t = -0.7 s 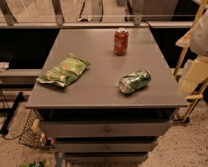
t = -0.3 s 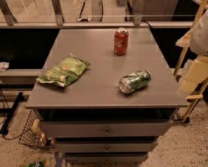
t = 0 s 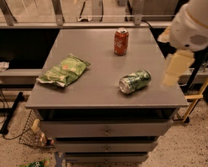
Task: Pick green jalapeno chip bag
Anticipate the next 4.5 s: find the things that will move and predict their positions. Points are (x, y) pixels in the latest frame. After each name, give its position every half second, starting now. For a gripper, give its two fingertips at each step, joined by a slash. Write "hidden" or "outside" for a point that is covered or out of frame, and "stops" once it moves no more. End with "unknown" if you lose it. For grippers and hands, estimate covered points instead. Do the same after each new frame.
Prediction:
green jalapeno chip bag: (64, 71) (64, 71) (64, 71) (64, 71) (64, 71) (64, 71) (64, 71) (64, 70) (66, 66) (68, 63)
robot gripper: (166, 88)/(165, 75) (145, 81)/(143, 68) (115, 73)/(113, 61) (83, 67)/(79, 56) (70, 68)/(65, 59) (69, 70)/(65, 61) (76, 73)/(70, 63) (80, 74)/(75, 66) (78, 64)/(76, 60) (77, 56)/(76, 53)

